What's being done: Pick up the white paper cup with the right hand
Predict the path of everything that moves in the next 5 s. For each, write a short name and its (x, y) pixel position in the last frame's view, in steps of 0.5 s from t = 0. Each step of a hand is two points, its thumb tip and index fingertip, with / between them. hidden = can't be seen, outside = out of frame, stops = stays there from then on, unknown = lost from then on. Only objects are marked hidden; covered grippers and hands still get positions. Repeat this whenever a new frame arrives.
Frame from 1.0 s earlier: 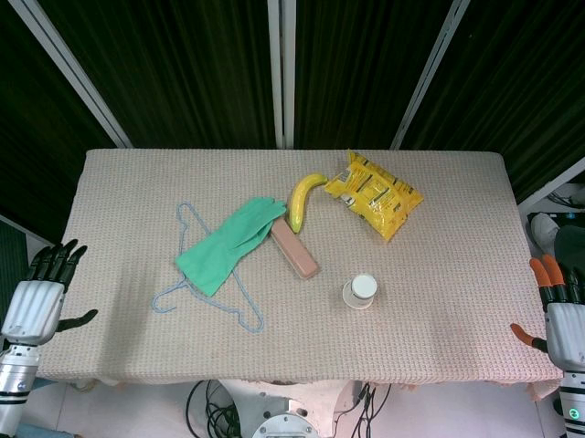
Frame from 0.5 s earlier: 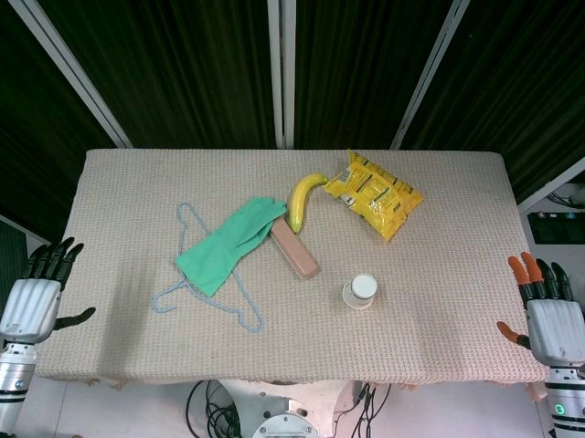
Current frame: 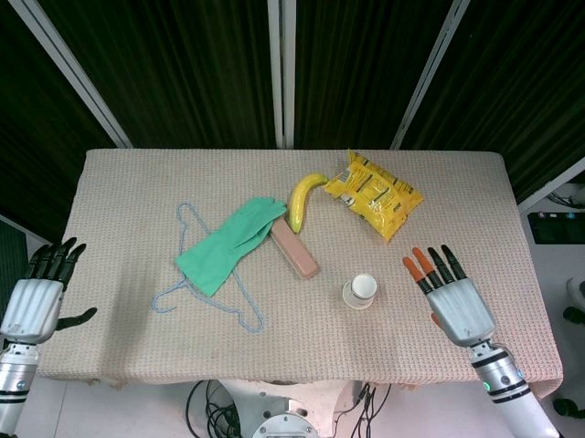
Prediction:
white paper cup: (360, 291) (360, 291) (360, 291) (360, 287) (361, 291) (374, 294) (376, 295) (376, 295) (375, 294) (370, 292) (364, 289)
right hand: (432, 315)/(404, 259) (363, 299)/(336, 260) (355, 299)/(342, 280) (365, 297)/(351, 274) (367, 305)/(367, 275) (382, 310)/(382, 252) (395, 309)/(374, 253) (386, 310)/(358, 260) (374, 311)/(353, 273) (368, 308)/(358, 281) (361, 306)/(359, 272)

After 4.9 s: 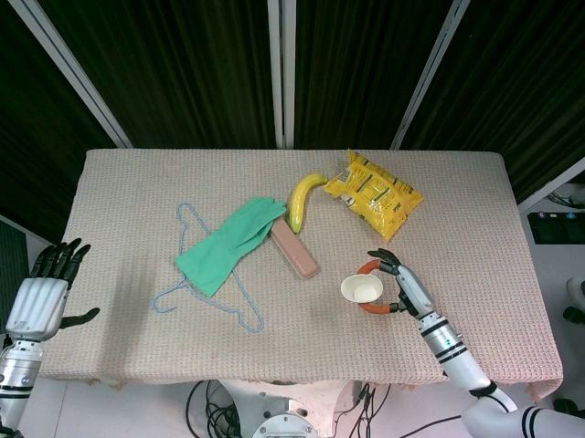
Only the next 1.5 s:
white paper cup: (362, 288) (374, 294) stops
right hand: (359, 305)/(358, 273) (366, 311)/(363, 267) (411, 314)/(410, 260) (453, 315)/(455, 255)

